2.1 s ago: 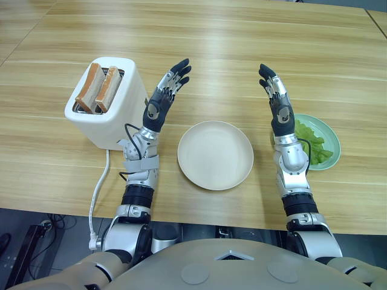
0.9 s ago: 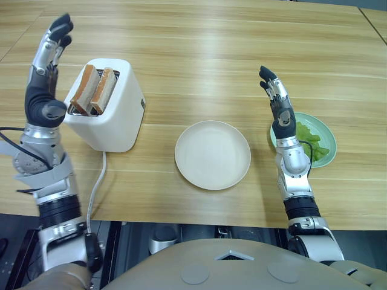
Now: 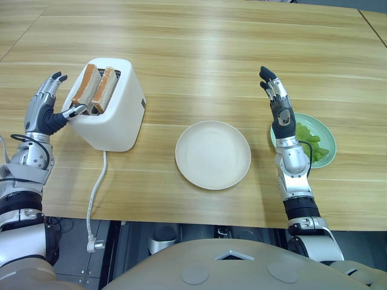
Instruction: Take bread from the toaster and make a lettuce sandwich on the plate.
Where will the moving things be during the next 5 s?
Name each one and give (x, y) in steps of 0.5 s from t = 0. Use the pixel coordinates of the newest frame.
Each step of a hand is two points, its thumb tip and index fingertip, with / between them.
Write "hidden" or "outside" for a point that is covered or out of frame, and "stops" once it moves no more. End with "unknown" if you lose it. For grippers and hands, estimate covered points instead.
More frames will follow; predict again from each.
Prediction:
white bread slice: (88, 94) (87, 92) (82, 85) (69, 56) (71, 24) (174, 88) (226, 143) (221, 141) (217, 140) (216, 144) (216, 150)
mint green plate: (304, 140) (304, 140) (304, 140) (304, 140) (304, 140) (304, 140) (304, 140) (304, 140) (304, 140) (307, 140) (311, 140)
left robot hand: (85, 107)/(60, 73) (84, 100)/(77, 86) (79, 91)/(71, 77) (55, 64)/(56, 49) (47, 37)/(48, 12) (154, 78)/(155, 62) (216, 127)/(218, 118) (213, 128)/(214, 119) (210, 128)/(210, 119) (210, 132)/(207, 124) (211, 138)/(204, 130)
right robot hand: (285, 117)/(262, 67) (285, 117)/(262, 67) (284, 117)/(261, 67) (282, 117)/(260, 68) (282, 117)/(260, 68) (301, 113)/(282, 64) (316, 109)/(322, 80) (303, 127)/(314, 103) (290, 145)/(306, 126) (294, 148)/(305, 132) (302, 147)/(307, 134)

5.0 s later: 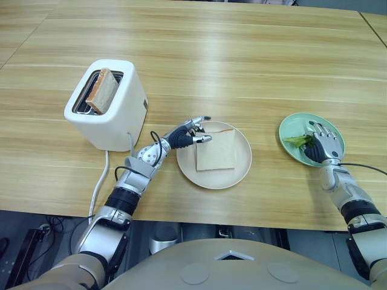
white bread slice: (103, 93) (103, 93) (103, 93) (103, 93) (103, 93) (103, 93) (103, 93) (104, 89) (101, 77) (119, 78) (149, 87)
green lettuce leaf: (304, 141) (302, 138) (296, 120) (225, 137) (208, 144) (203, 145) stops
left robot hand: (211, 138)/(204, 130) (207, 132)/(206, 107) (182, 114)/(198, 69) (75, 82)/(71, 22) (84, 91)/(69, 54) (99, 104)/(84, 77) (102, 108)/(88, 88) (98, 100)/(90, 85) (90, 76)/(81, 64) (109, 67)/(102, 55) (146, 68)/(142, 54)
right robot hand: (302, 147)/(307, 134) (301, 144)/(304, 130) (291, 127)/(295, 111) (227, 144)/(220, 128) (208, 157)/(201, 136) (197, 165)/(193, 135) (197, 163)/(192, 131) (198, 161)/(192, 128) (197, 160)/(191, 127) (209, 152)/(205, 117) (230, 139)/(228, 102)

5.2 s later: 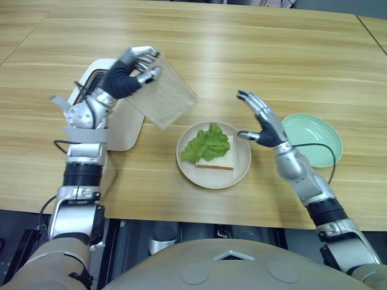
white bread slice: (215, 151) (216, 152) (220, 153) (221, 153) (222, 152) (224, 152) (224, 153) (225, 153) (221, 153) (218, 138) (219, 127)
white bread slice: (161, 91) (198, 118) (214, 141) (220, 148) (219, 148) (220, 146) (220, 146) (220, 146) (216, 146) (213, 131) (215, 119)
green lettuce leaf: (205, 144) (207, 144) (210, 144) (211, 144) (212, 144) (212, 142) (212, 140) (213, 140) (210, 140) (207, 126) (210, 115)
beige plate: (213, 155) (215, 155) (219, 156) (220, 156) (220, 156) (220, 155) (221, 155) (221, 155) (217, 155) (215, 138) (216, 125)
mint green plate: (310, 141) (313, 142) (318, 146) (319, 146) (319, 146) (319, 146) (319, 146) (320, 146) (316, 143) (311, 141) (313, 142)
left robot hand: (160, 69)/(158, 54) (209, 98)/(213, 89) (228, 124)/(230, 116) (233, 132)/(235, 125) (238, 131)/(233, 124) (245, 102)/(241, 93) (226, 108)/(230, 101) (181, 185)/(186, 183) (181, 212)/(186, 212) (190, 170)/(194, 168) (182, 143)/(194, 124)
right robot hand: (238, 134)/(238, 96) (282, 133)/(270, 92) (273, 169)/(237, 128) (241, 174)/(216, 142) (227, 174)/(210, 144) (227, 175)/(211, 147) (249, 173)/(221, 139) (242, 194)/(235, 188) (242, 210)/(238, 207) (237, 175)/(233, 171) (241, 144)/(240, 126)

